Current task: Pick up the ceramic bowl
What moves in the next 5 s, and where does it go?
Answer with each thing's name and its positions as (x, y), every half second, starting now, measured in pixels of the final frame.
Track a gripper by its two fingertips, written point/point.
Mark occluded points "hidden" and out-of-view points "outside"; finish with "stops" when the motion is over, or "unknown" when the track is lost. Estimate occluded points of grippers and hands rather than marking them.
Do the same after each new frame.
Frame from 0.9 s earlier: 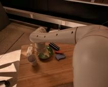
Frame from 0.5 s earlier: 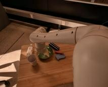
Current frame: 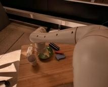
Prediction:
robot's right gripper: (38, 57)/(48, 56) (38, 57)/(48, 56) (37, 57)/(48, 56) (38, 56)/(49, 55) (44, 47)/(54, 47) (46, 46)/(56, 45) (49, 47)/(58, 48) (48, 51)/(56, 52) (48, 52)/(56, 53) (49, 53)/(53, 53) (51, 51)/(51, 52)

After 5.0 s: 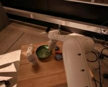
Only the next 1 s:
green ceramic bowl: (44, 52) (44, 48) (44, 45)
robot's right gripper: (51, 51)/(51, 52) (51, 47)/(52, 47) (50, 43)/(50, 42)

